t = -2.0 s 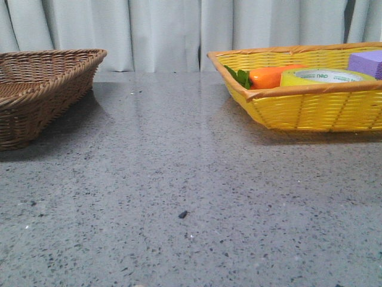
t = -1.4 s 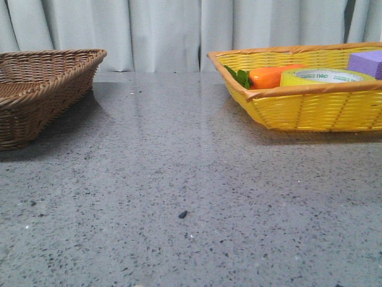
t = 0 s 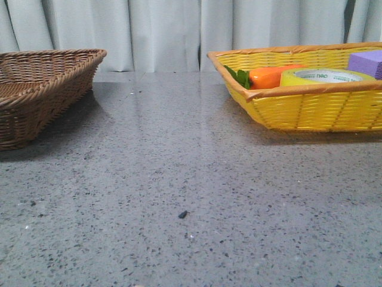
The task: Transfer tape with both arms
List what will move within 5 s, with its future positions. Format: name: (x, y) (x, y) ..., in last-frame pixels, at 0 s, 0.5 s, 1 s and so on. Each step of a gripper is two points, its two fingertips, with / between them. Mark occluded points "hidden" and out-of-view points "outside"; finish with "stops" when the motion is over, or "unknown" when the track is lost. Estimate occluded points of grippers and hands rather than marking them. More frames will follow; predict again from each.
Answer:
yellow tape roll: (328, 94) (328, 94) (328, 94) (328, 94) (328, 94) (329, 94) (332, 94) (332, 84) (253, 16) (166, 64) (148, 91)
right gripper: outside outside outside outside (317, 14)/(357, 14) (284, 75)/(319, 73) (284, 101)/(304, 98) (284, 93)/(299, 90) outside (101, 93)/(121, 87) outside

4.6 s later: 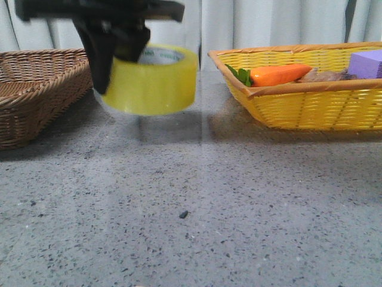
yellow tape roll: (149, 80) (148, 94) (146, 108) (146, 114) (146, 114) (146, 114) (142, 114) (138, 79) (106, 42) (18, 41) (0, 83)
left gripper: outside outside outside outside (131, 63)/(174, 69) (142, 96)/(181, 103) (157, 120)/(184, 127) (161, 86)/(182, 92) (125, 47)/(143, 51) (21, 43)/(33, 48) (2, 72)/(25, 77)

